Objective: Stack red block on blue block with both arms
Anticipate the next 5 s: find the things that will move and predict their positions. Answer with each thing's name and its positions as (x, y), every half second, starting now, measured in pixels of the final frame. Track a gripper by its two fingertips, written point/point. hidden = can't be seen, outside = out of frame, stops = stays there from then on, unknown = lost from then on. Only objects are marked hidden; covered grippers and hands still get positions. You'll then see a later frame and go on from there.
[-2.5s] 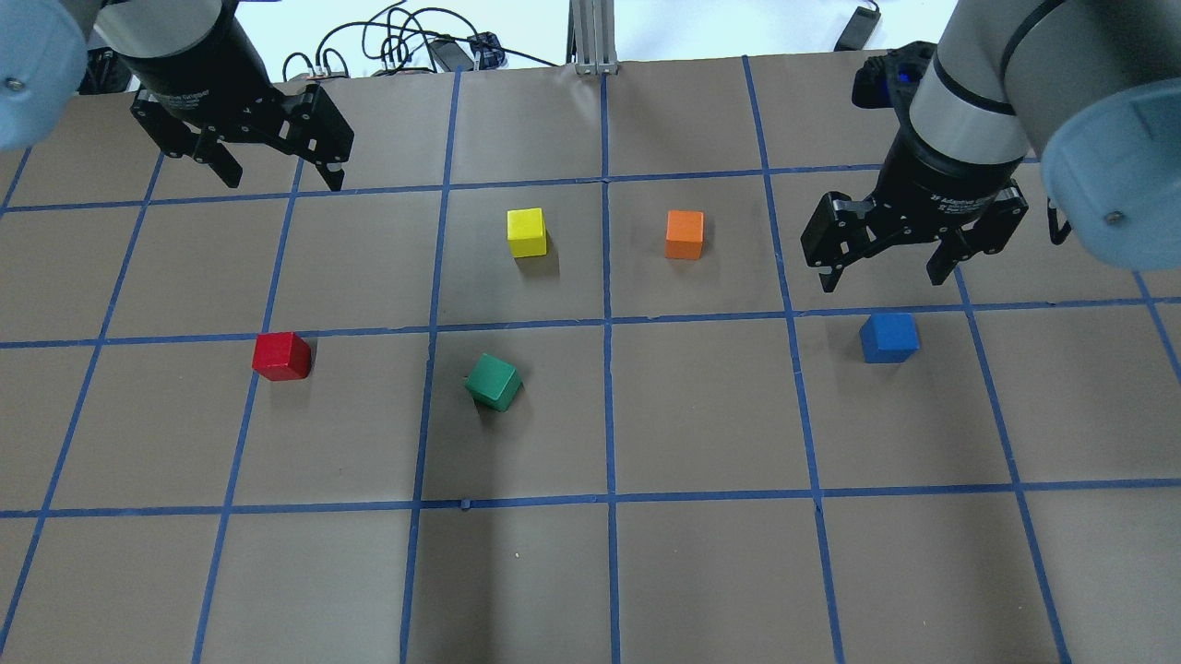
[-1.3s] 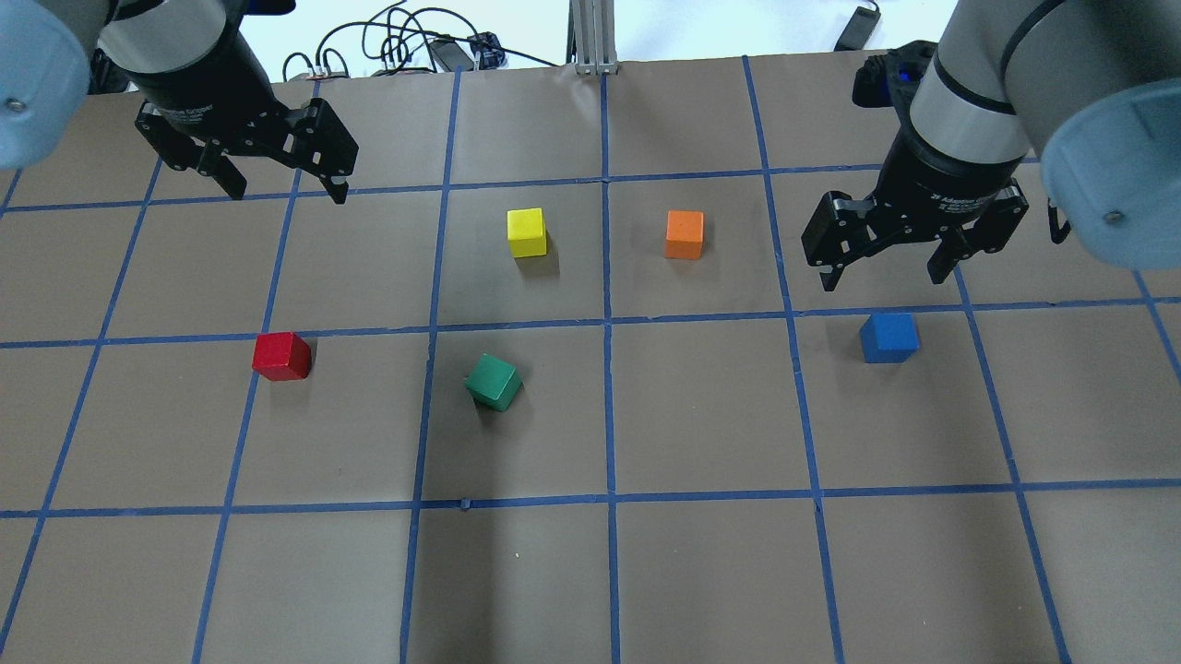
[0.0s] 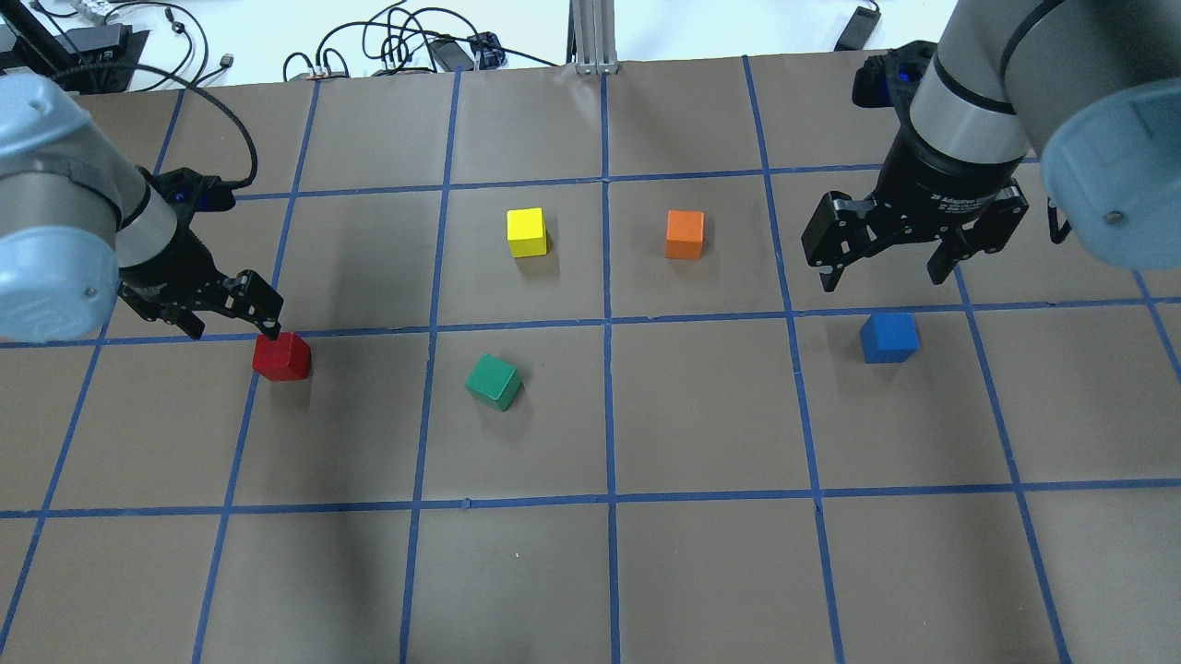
red block: (282, 356) (282, 356) (282, 355) (282, 346) (320, 316) (442, 275) (556, 267) (605, 297) stops
robot's left gripper: (204, 331)/(274, 330) (229, 358)/(293, 360) (245, 357)/(304, 360) (254, 341)/(290, 344) (296, 311)/(334, 314) (426, 250)/(468, 246) (539, 263)/(579, 258) (583, 291)/(620, 289) (571, 291)/(634, 290) (493, 235)/(561, 232) (336, 186)/(414, 189)
robot's right gripper: (829, 283)/(927, 277) (829, 283)/(927, 277) (829, 283)/(927, 277) (829, 283)/(927, 277) (829, 283)/(928, 278) (829, 283)/(927, 277) (829, 284)/(927, 277) (831, 283)/(929, 276) (831, 284)/(929, 278) (830, 285)/(928, 279) (810, 294)/(902, 290)

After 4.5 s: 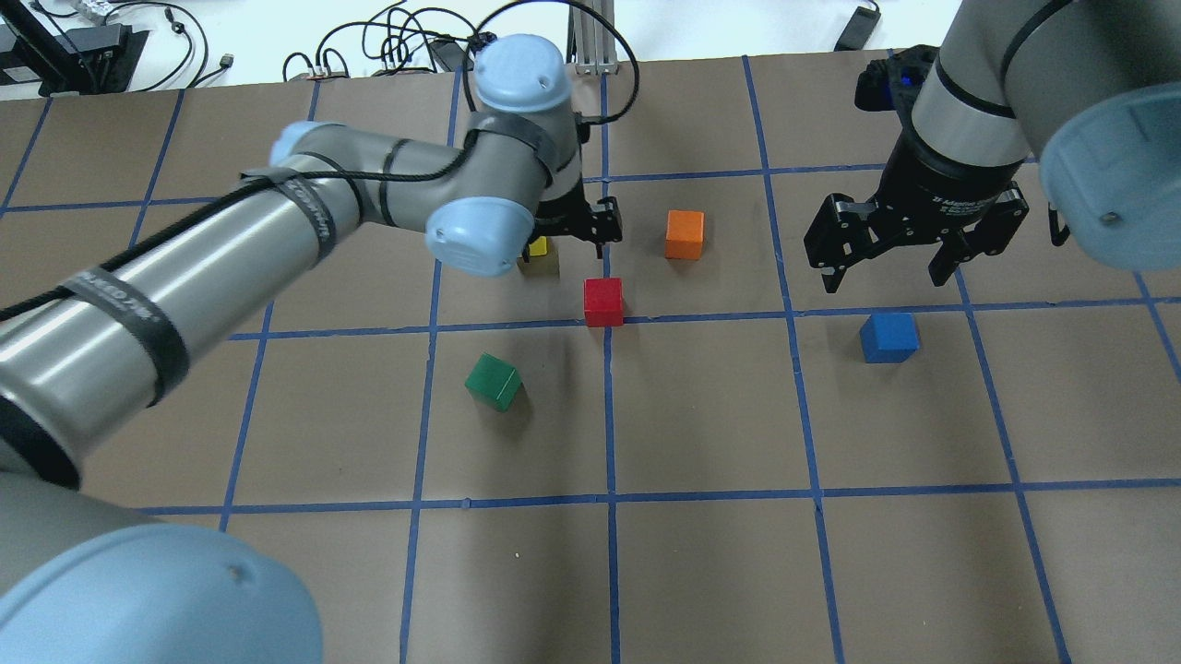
red block: (603, 303) (603, 303) (603, 303) (603, 303) (603, 303) (603, 303) (603, 303) (603, 303) (606, 295) (622, 258) (719, 224)
robot's left gripper: (503, 240)/(571, 237) (347, 188)/(425, 191) (260, 173)/(352, 177) (247, 174)/(340, 176) (243, 185)/(338, 187) (245, 187)/(340, 190) (251, 201)/(345, 204) stops
robot's right gripper: (830, 285)/(928, 279) (813, 297)/(905, 292) (767, 253)/(850, 245) (677, 233)/(753, 222) (611, 251)/(682, 245) (576, 275)/(643, 275) (571, 291)/(636, 291) (574, 300)/(636, 300) (586, 305)/(624, 305) (597, 265)/(637, 266) (693, 229)/(740, 230)

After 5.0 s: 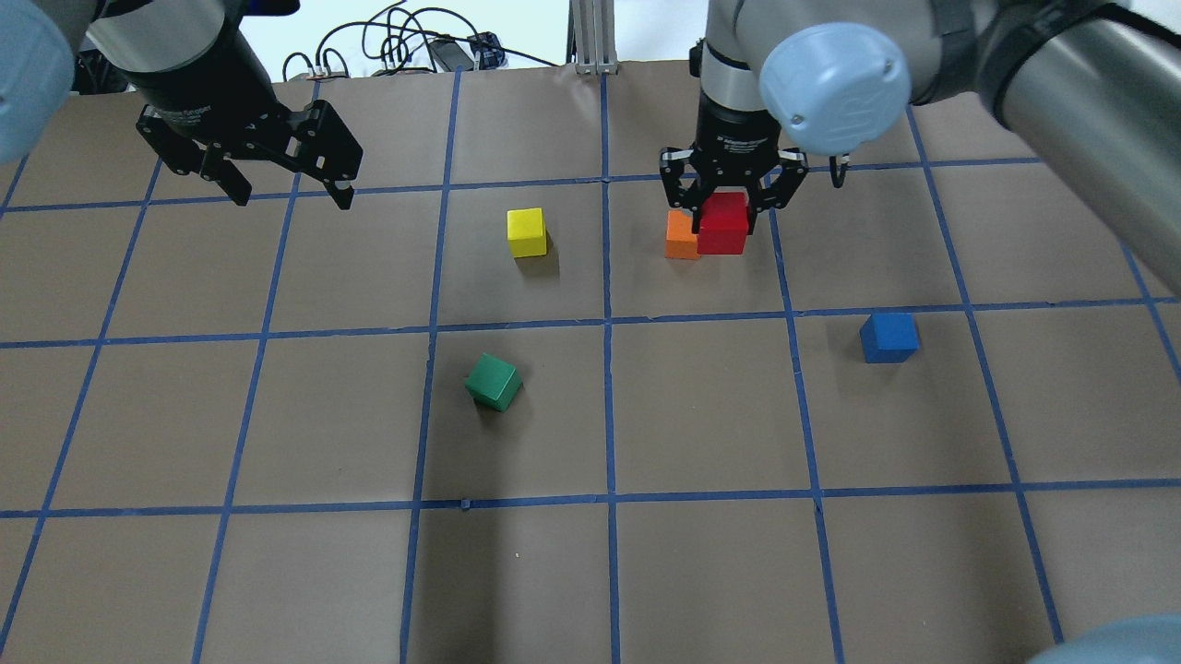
red block: (723, 223) (811, 218) (887, 257) (924, 280) (917, 313) (911, 321) stops
robot's right gripper: (698, 228)/(744, 229) (821, 228)/(871, 226) (885, 267)/(933, 265) (903, 303)/(946, 301) (893, 316)/(936, 314) (888, 325)/(930, 323) (887, 326)/(931, 324) (880, 319)/(949, 316) (900, 266)/(980, 262) (855, 211)/(942, 199) (834, 201)/(925, 188)

